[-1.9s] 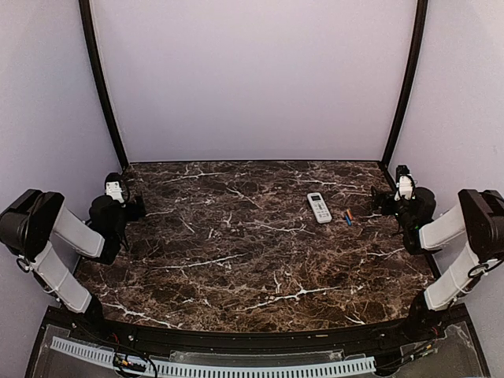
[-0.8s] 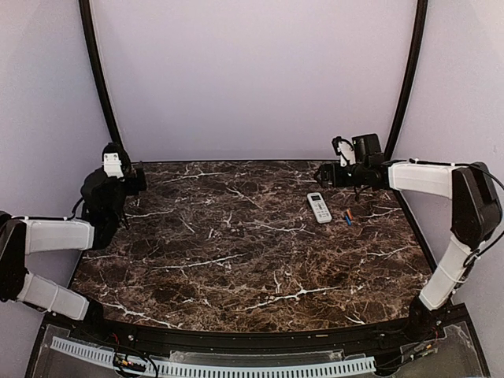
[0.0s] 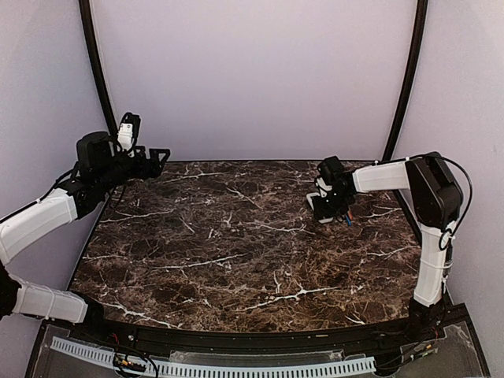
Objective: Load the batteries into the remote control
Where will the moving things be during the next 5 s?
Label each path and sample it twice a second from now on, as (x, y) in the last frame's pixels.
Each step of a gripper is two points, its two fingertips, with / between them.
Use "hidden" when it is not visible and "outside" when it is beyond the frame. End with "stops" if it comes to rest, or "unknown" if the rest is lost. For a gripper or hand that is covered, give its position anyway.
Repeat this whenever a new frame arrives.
white remote control: (319, 207) (300, 203) (262, 203) (238, 215) (232, 217) (226, 203) (228, 171) (235, 175) (233, 175) (232, 170) (230, 164)
robot's left gripper: (145, 149)/(169, 152) (164, 150)/(181, 177) (222, 190)/(219, 224) (227, 199)/(224, 220) (226, 210)/(225, 218) (223, 202)/(224, 211) (226, 180)/(227, 187) (233, 186)/(233, 192) (231, 177)/(234, 193) (216, 164)/(234, 200) (222, 168)/(240, 193)
robot's right gripper: (316, 215)/(329, 213) (302, 206)/(313, 203) (262, 219)/(272, 215) (241, 226)/(249, 220) (236, 228)/(244, 222) (232, 217)/(248, 200) (257, 190)/(259, 157) (238, 182)/(236, 169) (235, 176)/(234, 170) (233, 167)/(235, 165) (230, 160)/(233, 160)

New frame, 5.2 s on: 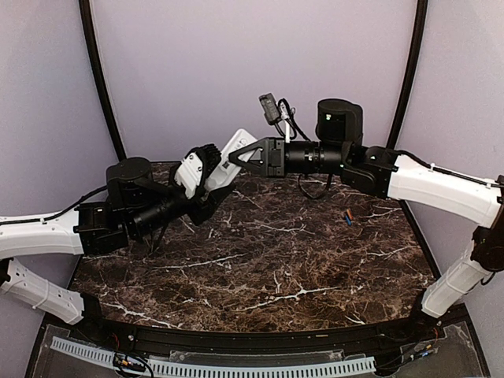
white remote control: (229, 161) (228, 165) (235, 188) (244, 203) (243, 206) (243, 206) (243, 205) (241, 199) (234, 190) (235, 189) (240, 195)
white battery cover with label: (232, 156) (232, 159) (240, 181) (248, 197) (247, 199) (247, 200) (248, 199) (246, 194) (239, 184) (239, 185) (243, 191)
robot's left gripper: (220, 167)/(235, 186) (218, 171)/(233, 189) (226, 206)/(240, 220) (233, 213)/(247, 225) (232, 215)/(246, 227) (231, 215)/(245, 227) (231, 213)/(245, 225) (228, 210)/(242, 224) (224, 197)/(237, 212) (224, 197)/(238, 213) (229, 204)/(244, 231)
robot's right gripper: (230, 158)/(233, 158) (229, 163)/(239, 160) (263, 148)/(275, 140) (248, 182)/(258, 178) (246, 186)/(255, 183) (247, 190)/(256, 186) (243, 197)/(250, 194) (261, 164)/(276, 160) (246, 184)/(253, 183) (239, 186)/(241, 186) (246, 192)/(247, 191)

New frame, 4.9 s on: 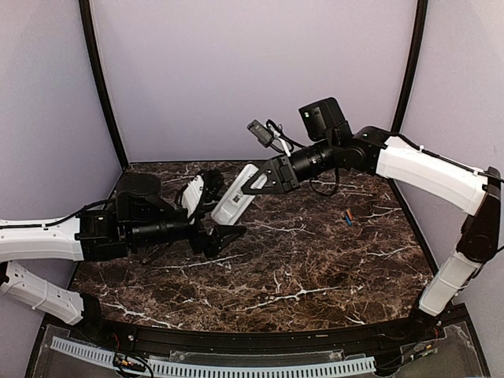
white remote control: (239, 195) (248, 198) (252, 199) (250, 196) (244, 189) stops
white battery cover with label: (242, 191) (255, 197) (259, 198) (257, 194) (251, 185) stops
robot's left gripper: (227, 201)/(245, 229) (250, 220)/(255, 235) (254, 222)/(257, 235) (253, 221)/(254, 227) (243, 208)/(247, 213) (242, 208)/(247, 212) (242, 208)/(247, 212) (242, 210)/(246, 214) (239, 208)/(243, 212) (241, 211)/(245, 215) (241, 212)/(245, 215)
robot's right gripper: (243, 190)/(245, 189) (259, 197)/(257, 193) (260, 200)/(258, 195) (261, 201)/(258, 185) (275, 207)/(276, 161) (253, 208)/(255, 167) (251, 205)/(255, 169) (252, 201)/(254, 175) (252, 210)/(254, 180) (248, 206)/(253, 171) (248, 203)/(254, 171)

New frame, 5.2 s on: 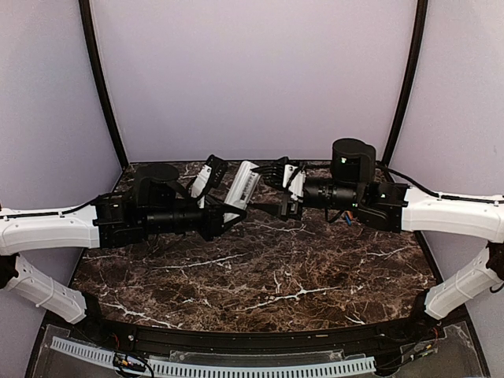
white remote control: (241, 191) (242, 191) (236, 188) (229, 184) (229, 181) (227, 176) (226, 174) (231, 179) (238, 192) (240, 208) (239, 213)
white battery cover with label: (249, 187) (256, 197) (253, 239) (244, 295) (238, 315) stops
robot's left gripper: (241, 211)/(245, 214) (241, 212)/(246, 215) (237, 210)/(242, 213) (226, 204)/(232, 207) (227, 200)/(232, 203) (231, 196)/(235, 199) (228, 193)/(233, 196) (230, 200)/(235, 204) (234, 221)/(236, 226) (232, 234)/(233, 239) (233, 232)/(235, 236)
robot's right gripper: (248, 204)/(253, 172) (248, 204)/(252, 175) (253, 210)/(255, 188) (256, 212)/(259, 186) (255, 163)/(266, 146) (222, 187)/(240, 182) (212, 173)/(229, 174) (220, 180)/(239, 165) (279, 211)/(275, 151) (262, 219)/(245, 177) (250, 218)/(232, 192)

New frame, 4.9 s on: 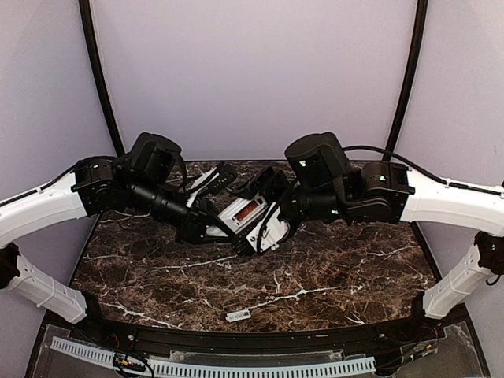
white remote control: (239, 213) (236, 210) (239, 216) (253, 240) (264, 268) (264, 273) stops
robot's left gripper: (233, 232)/(234, 238) (231, 227)/(234, 232) (230, 228)/(233, 234) (211, 196)/(228, 219) (195, 185)/(217, 204) (194, 184)/(216, 203) (194, 186)/(216, 205) (197, 184)/(218, 201) (204, 185)/(224, 200) stops
robot's right gripper: (253, 222)/(234, 192) (245, 208)/(230, 187) (245, 213)/(233, 195) (264, 247)/(258, 226) (272, 282)/(271, 267) (270, 283)/(270, 265) (261, 269)/(264, 248) (331, 198)/(342, 197) (348, 210)/(356, 210) (351, 212)/(355, 212) (351, 214)/(354, 214)

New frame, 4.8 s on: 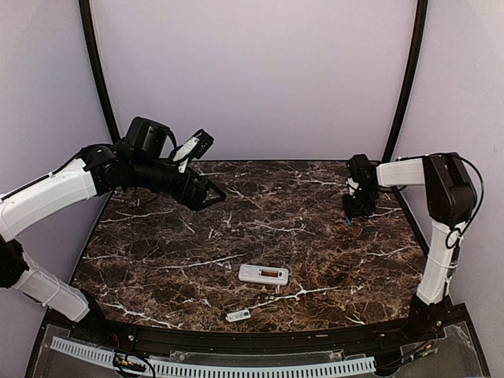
orange battery: hidden hidden (292, 215) (273, 259) (269, 270) stops
robot's left gripper: (204, 182)/(224, 197) (203, 182)/(224, 196) (200, 183)/(220, 197) (194, 184)/(214, 196) (193, 184)/(213, 196) (194, 184)/(213, 196) (193, 184)/(213, 196) (193, 184)/(213, 196) stops
robot's right gripper: (350, 214)/(354, 214) (353, 213)/(355, 213) (334, 199)/(336, 199) (273, 265)/(274, 263) (271, 274)/(271, 273) (269, 275)/(269, 272) (265, 273)/(265, 269) (265, 275)/(266, 267) (265, 271)/(265, 259) (269, 271)/(270, 262) (267, 271)/(268, 264)

